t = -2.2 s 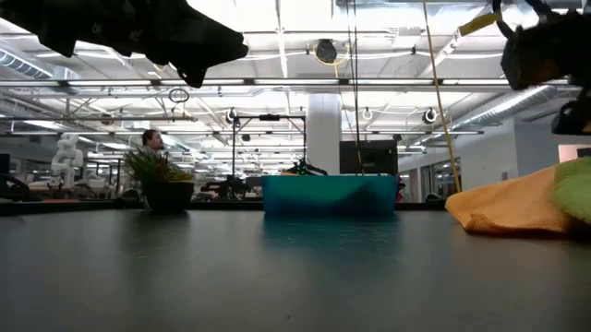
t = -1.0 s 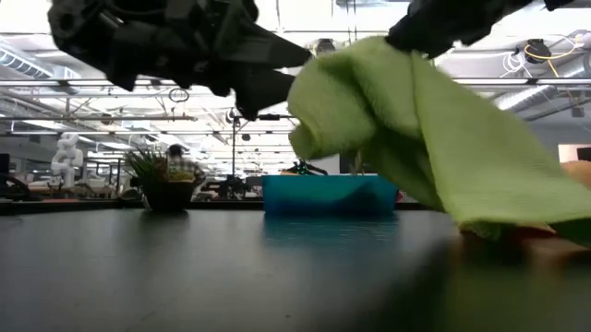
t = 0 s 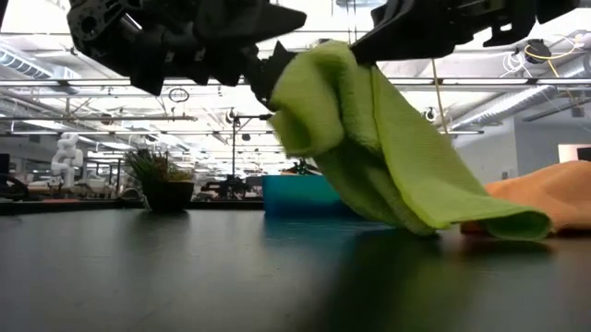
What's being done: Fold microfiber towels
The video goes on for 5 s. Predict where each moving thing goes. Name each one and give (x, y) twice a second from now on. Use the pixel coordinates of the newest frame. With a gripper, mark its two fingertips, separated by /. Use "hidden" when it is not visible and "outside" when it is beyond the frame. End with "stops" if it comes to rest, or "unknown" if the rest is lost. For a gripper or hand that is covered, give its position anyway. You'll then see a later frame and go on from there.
green microfiber towel: (390, 149) (384, 154) (374, 150) (338, 150) (290, 153) (268, 158) (262, 175) (262, 179) (261, 149) (270, 85) (280, 111)
left gripper: (306, 18)/(319, 69) (300, 25)/(327, 67) (303, 51)/(314, 69) (285, 45)/(285, 53) (257, 22)/(255, 30) (252, 30)/(249, 36) (256, 65)/(253, 71) (253, 72)/(250, 78) (229, 45)/(226, 51) outside (74, 26)/(81, 26)
right gripper: (347, 50)/(352, 57) (352, 53)/(356, 59) (347, 45)/(352, 53) (352, 67)/(357, 75) (360, 97)/(364, 105) (342, 99)/(348, 109) (315, 196)/(332, 218) (314, 186)/(319, 201) (315, 73)/(320, 80) outside outside

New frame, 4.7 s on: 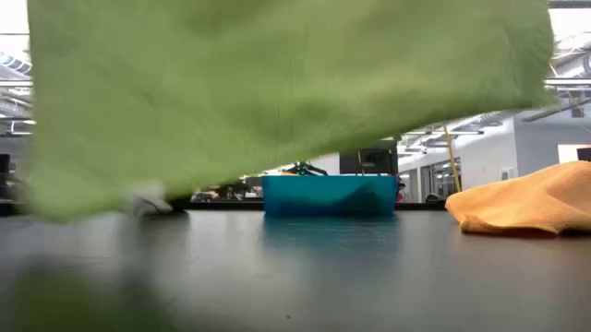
green microfiber towel: (277, 55) (282, 148) (266, 178) (268, 181) (266, 184) (262, 189) (258, 194) (257, 202) (258, 209) (259, 217) (259, 217)
left gripper: outside (74, 26)/(81, 26) (150, 117)/(155, 114) (164, 141)/(169, 138) (136, 152)/(142, 148) (124, 166)/(130, 162) (115, 181)/(122, 177) (137, 178)/(143, 174) (167, 171)/(172, 167) (197, 164)/(201, 160) (227, 136)/(231, 131)
right gripper: outside outside (357, 114)/(360, 120) (354, 117)/(357, 123) (365, 117)/(369, 123) (374, 129)/(377, 135) (382, 144)/(385, 150) (380, 156)/(384, 162) (376, 168)/(380, 174) (372, 180)/(376, 185) (358, 160)/(360, 166)

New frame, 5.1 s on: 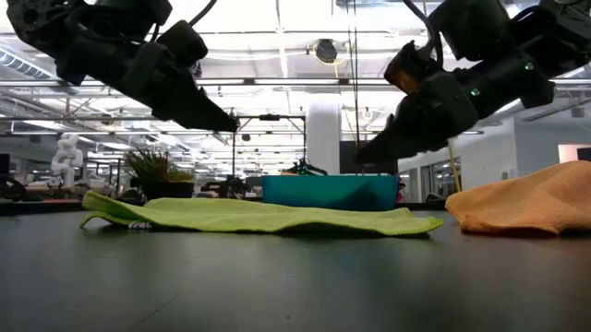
green microfiber towel: (259, 217) (259, 217) (259, 217) (259, 217) (259, 217) (259, 217) (259, 217) (259, 217) (259, 217) (249, 217) (245, 216)
left gripper: (234, 131)/(236, 125) (237, 130)/(240, 125) (237, 130)/(240, 125) (235, 130)/(239, 124) (235, 131)/(237, 125) (245, 116)/(248, 106) (249, 106)/(251, 95) (244, 130)/(245, 121) (247, 180)/(251, 175) (222, 209)/(229, 206) (206, 215)/(213, 211)
right gripper: (355, 156)/(357, 162) (348, 152)/(351, 159) (347, 151)/(351, 159) (349, 152)/(352, 160) (348, 152)/(352, 160) (350, 153)/(353, 160) (348, 152)/(350, 159) (351, 153)/(355, 161) (379, 187)/(383, 194) (377, 200)/(382, 206) (374, 198)/(379, 204)

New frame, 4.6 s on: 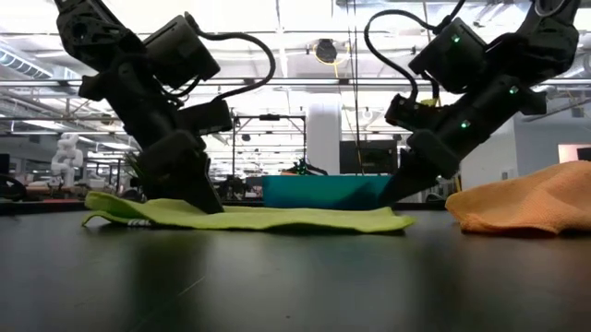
green microfiber towel: (247, 217) (245, 216) (243, 216) (247, 216) (257, 215) (263, 215) (266, 216) (269, 217) (261, 217) (243, 219) (238, 220)
left gripper: (216, 214)/(223, 211) (203, 215)/(211, 212) (190, 215)/(198, 212) (204, 197)/(211, 192) (236, 165)/(240, 160) (246, 150)/(251, 144) (241, 147)/(249, 141) (239, 144)/(249, 138) (236, 146)/(244, 142) (226, 154)/(232, 148) (221, 156)/(228, 150)
right gripper: (376, 202)/(380, 207) (374, 197)/(378, 203) (372, 193)/(376, 198) (371, 196)/(375, 202) (370, 205)/(376, 211) (373, 208)/(382, 215) (378, 206)/(390, 215) (378, 204)/(391, 217) (357, 206)/(371, 222) (328, 197)/(347, 213) (331, 198)/(353, 217)

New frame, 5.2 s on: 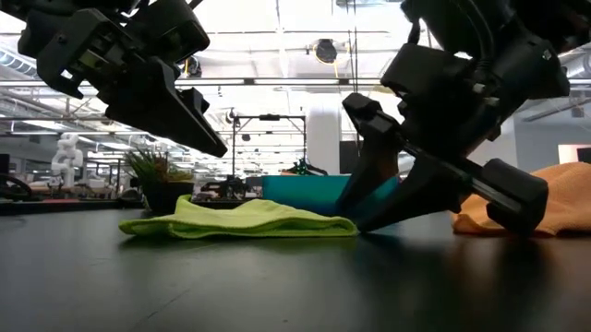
green microfiber towel: (238, 220) (238, 220) (235, 220) (215, 221) (211, 211) (203, 195) (203, 189) stops
left gripper: (221, 157)/(227, 150) (221, 157)/(227, 150) (221, 157)/(227, 150) (220, 158)/(226, 152) (193, 162)/(209, 164) (179, 157)/(196, 160) (178, 146)/(188, 144) (174, 143)/(182, 139) (169, 151)/(176, 151) (163, 173)/(167, 171) (154, 193)/(157, 187)
right gripper: (336, 208)/(358, 229) (337, 205)/(364, 230) (321, 205)/(347, 231) (307, 210)/(322, 227) (285, 184)/(290, 195) (262, 153)/(265, 161) (256, 149)/(260, 156) stops

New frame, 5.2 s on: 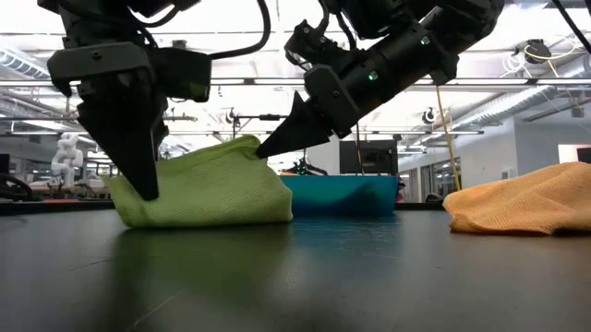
green microfiber towel: (202, 189) (168, 152) (155, 138) (166, 194) (164, 202) (154, 203) (143, 204) (154, 206) (160, 210) stops
left gripper: (151, 199)/(153, 192) (85, 125)/(94, 122) (91, 65)/(102, 64) (135, 178)/(141, 170) (137, 192)/(141, 185) (131, 191)/(135, 185) (126, 193)/(130, 187) (139, 194)/(144, 188) (151, 197)/(159, 191) (156, 160)/(164, 155) (158, 113)/(166, 109)
right gripper: (255, 152)/(259, 158) (268, 115)/(272, 124) (269, 57)/(273, 65) (263, 160)/(268, 166) (253, 178)/(257, 183) (249, 176)/(253, 182) (248, 175)/(252, 182) (245, 172)/(250, 180) (243, 169)/(249, 177) (239, 139)/(243, 147) (234, 102)/(237, 111)

